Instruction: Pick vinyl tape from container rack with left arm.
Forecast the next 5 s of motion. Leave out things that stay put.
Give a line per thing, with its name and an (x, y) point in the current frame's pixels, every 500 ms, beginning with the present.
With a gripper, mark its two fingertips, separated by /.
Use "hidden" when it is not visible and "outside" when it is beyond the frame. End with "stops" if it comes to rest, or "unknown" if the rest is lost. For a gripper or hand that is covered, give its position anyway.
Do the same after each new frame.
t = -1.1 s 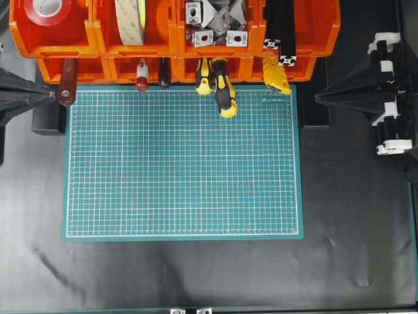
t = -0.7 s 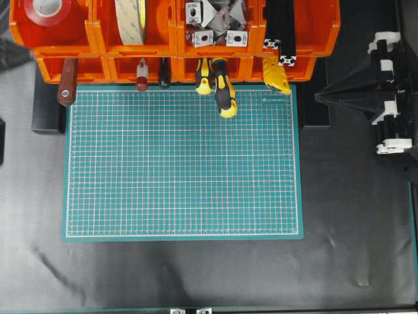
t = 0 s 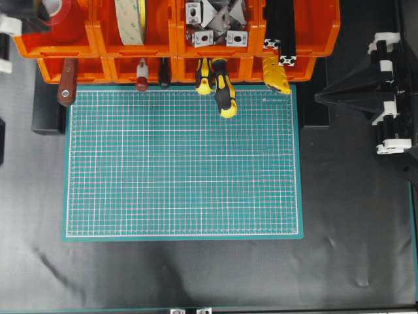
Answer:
red vinyl tape roll: (48, 6) (50, 7) hidden hidden hidden (166, 170) hidden hidden (170, 171) stops
robot's left gripper: (55, 17)/(54, 35) (61, 7)/(59, 60) (62, 22)/(61, 40) outside/(34, 12) (99, 137)/(94, 156) (166, 181)/(162, 194) (176, 180)/(172, 192) (178, 175)/(173, 195) (174, 158)/(163, 203) (105, 133)/(91, 189) (3, 86)/outside
robot's right gripper: (321, 100)/(320, 91) (324, 99)/(323, 91) (326, 99)/(325, 90) (329, 97)/(328, 89) (333, 97)/(333, 89) (338, 95)/(337, 87) (338, 96)/(337, 87) (338, 96)/(337, 87) (338, 97)/(337, 88) (339, 98)/(338, 89) (343, 98)/(342, 89)

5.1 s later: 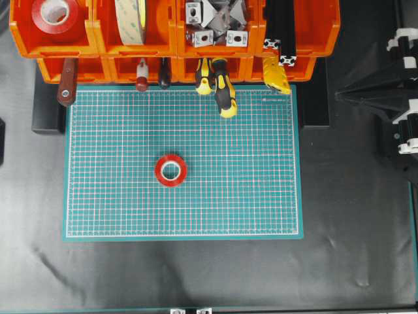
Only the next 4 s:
robot's left gripper: outside outside outside outside outside outside outside (7, 87)/outside (18, 94)/(3, 152)

